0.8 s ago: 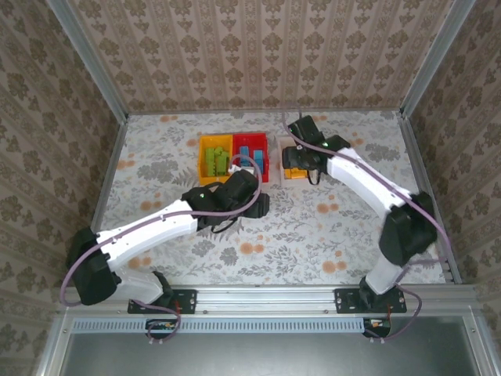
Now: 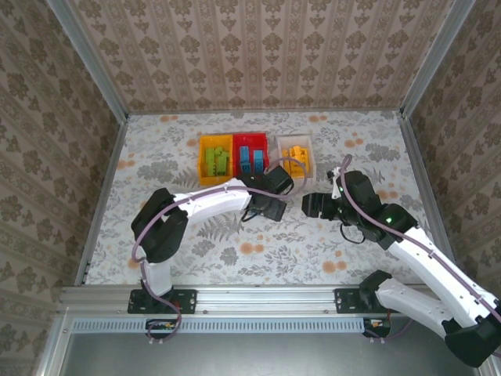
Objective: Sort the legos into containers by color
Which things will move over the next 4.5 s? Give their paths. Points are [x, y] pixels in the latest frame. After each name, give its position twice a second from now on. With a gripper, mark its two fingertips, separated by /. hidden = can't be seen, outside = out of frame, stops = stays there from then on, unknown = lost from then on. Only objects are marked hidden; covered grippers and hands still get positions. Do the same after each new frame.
robot's left gripper: [254, 204]/[275, 212] [254, 199]/[264, 217] [256, 204]/[263, 217] [254, 194]/[259, 200] [248, 136]/[255, 138] [248, 147]/[256, 148] [245, 145]/[257, 145] [177, 167]/[204, 157] [138, 195]/[166, 188] [143, 181]/[170, 177]
robot's right gripper: [305, 202]/[326, 202] [308, 208]/[325, 210] [307, 207]/[323, 211] [302, 204]/[318, 207] [285, 170]/[301, 174] [287, 169]/[303, 173] [286, 170]/[302, 175] [316, 163]/[345, 170] [346, 185]/[376, 189] [343, 180]/[371, 184]

